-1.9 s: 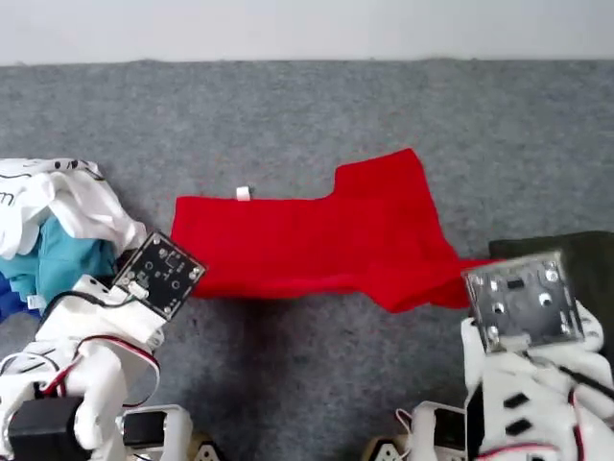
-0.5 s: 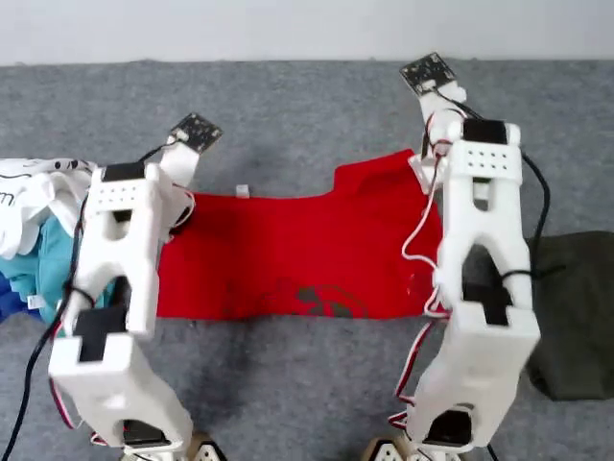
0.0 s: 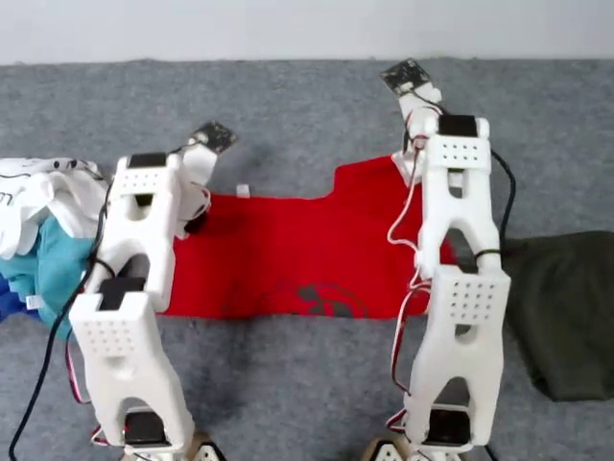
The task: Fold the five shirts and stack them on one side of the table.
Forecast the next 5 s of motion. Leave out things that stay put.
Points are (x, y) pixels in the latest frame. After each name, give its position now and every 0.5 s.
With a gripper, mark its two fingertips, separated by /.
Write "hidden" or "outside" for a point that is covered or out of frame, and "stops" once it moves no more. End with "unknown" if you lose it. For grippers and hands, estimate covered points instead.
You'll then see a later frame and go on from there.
left gripper: (187, 217)/(193, 220) (187, 206)/(193, 208) (188, 209)/(194, 210) (187, 208)/(194, 210) (180, 203)/(193, 208) (170, 202)/(188, 208) (162, 204)/(180, 210) (153, 206)/(173, 211) (152, 268)/(180, 271) (153, 308)/(186, 311) (155, 313)/(188, 316)
right gripper: (408, 178)/(414, 175) (405, 171)/(412, 168) (400, 174)/(407, 171) (396, 175)/(405, 171) (394, 177)/(411, 170) (411, 176)/(433, 169) (441, 170)/(465, 167) (472, 165)/(497, 165) (446, 247)/(472, 249) (423, 300)/(451, 303) (419, 310)/(445, 311)

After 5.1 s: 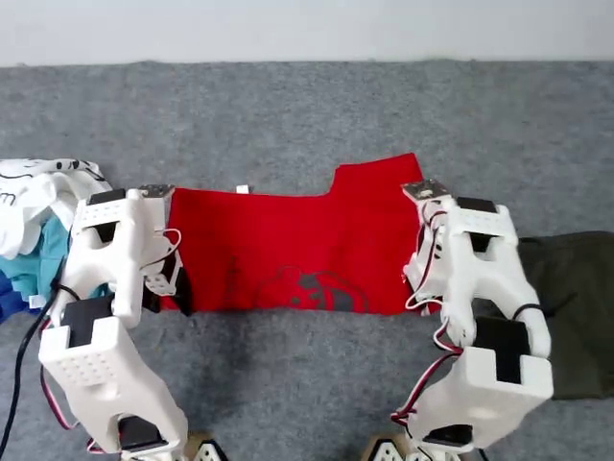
red shirt: (313, 245) (313, 246) (312, 258) (311, 275) (309, 287) (308, 297) stops
left gripper: (155, 313)/(188, 316) (163, 311)/(178, 313) (162, 329)/(171, 329) (157, 352)/(166, 352) (155, 363)/(164, 364) (153, 371)/(162, 373) (151, 370)/(160, 372) (143, 364)/(159, 370) (125, 349)/(146, 356) (143, 278)/(165, 282) (176, 275)/(198, 280)
right gripper: (423, 312)/(447, 313) (427, 314)/(441, 314) (426, 326)/(436, 327) (428, 338)/(441, 340) (439, 341)/(459, 344) (448, 338)/(474, 342) (450, 312)/(477, 317) (451, 307)/(478, 312) (451, 307)/(478, 312) (450, 245)/(476, 248) (413, 204)/(438, 204)

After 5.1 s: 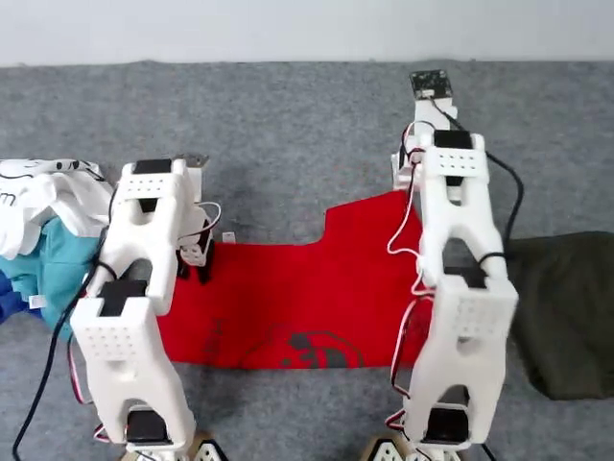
red shirt: (307, 295) (307, 295) (307, 295) (307, 295) (307, 295) (307, 295) (307, 293) (305, 296) (302, 299) (299, 303) (297, 304)
right gripper: (404, 198)/(429, 197) (394, 197)/(419, 196) (385, 197)/(410, 194) (380, 200)/(401, 197) (379, 204)/(394, 202) (378, 208)/(387, 206) (378, 200)/(387, 198) (377, 226)/(385, 224) (375, 257)/(383, 256) (374, 289)/(382, 287) (378, 295)/(390, 293)

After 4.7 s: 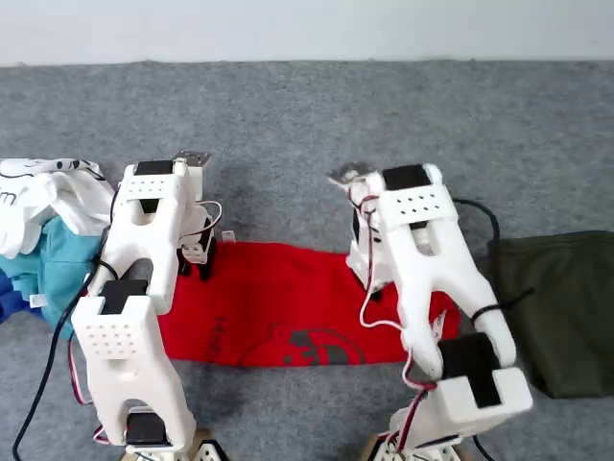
red shirt: (297, 304) (297, 304) (297, 304) (297, 304) (297, 304) (297, 304) (297, 304) (297, 304) (295, 303) (301, 299) (328, 298)
left gripper: (184, 277)/(205, 281) (184, 277)/(205, 281) (184, 277)/(205, 281) (177, 273)/(199, 277) (151, 270)/(174, 272) (149, 315)/(171, 317) (140, 315)/(163, 315) (145, 322)/(167, 322) (147, 320)/(159, 320) (172, 287)/(181, 288) (275, 281)/(283, 285)
right gripper: (373, 302)/(382, 300) (381, 291)/(395, 289) (390, 280)/(409, 278) (404, 273)/(426, 272) (433, 282)/(453, 286) (435, 281)/(456, 285) (435, 290)/(455, 293) (435, 292)/(455, 296) (435, 292)/(455, 296) (441, 295)/(461, 299) (476, 313)/(498, 317)

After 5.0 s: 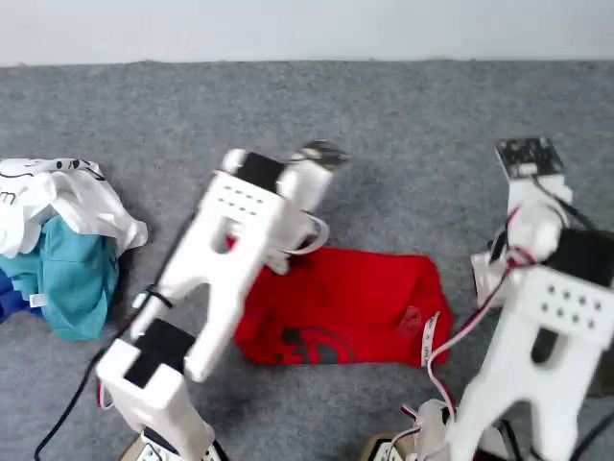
red shirt: (328, 298) (359, 303) (366, 302) stops
left gripper: (275, 281)/(283, 285) (377, 311)/(382, 318) (403, 316)/(408, 323) (425, 305)/(431, 312) (430, 310)/(441, 324) (390, 301)/(405, 318) (318, 285)/(337, 300) (247, 269)/(270, 281) (242, 271)/(266, 283) (236, 267)/(263, 278) (236, 267)/(263, 278)
right gripper: (476, 313)/(498, 317) (526, 350)/(540, 362) (528, 352)/(542, 364) (528, 352)/(542, 364) (528, 352)/(542, 364) (495, 334)/(511, 342) (441, 305)/(461, 305) (387, 276)/(410, 268) (361, 293)/(383, 285) (374, 329)/(396, 322) (393, 339)/(415, 332)

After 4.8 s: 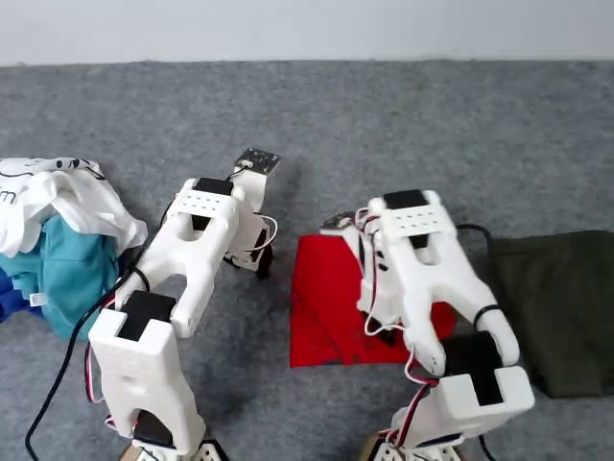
red shirt: (370, 302) (370, 302) (370, 302) (371, 301) (373, 299) (374, 299) (374, 299) (374, 299) (370, 298) (376, 281) (449, 230)
right gripper: (389, 346)/(411, 338) (399, 329)/(422, 322) (409, 313)/(433, 307) (414, 296)/(439, 291) (415, 278)/(441, 275) (414, 289)/(441, 287) (413, 319)/(440, 319) (415, 320)/(439, 323) (408, 317)/(417, 318) (412, 292)/(421, 292) (481, 243)/(489, 247)

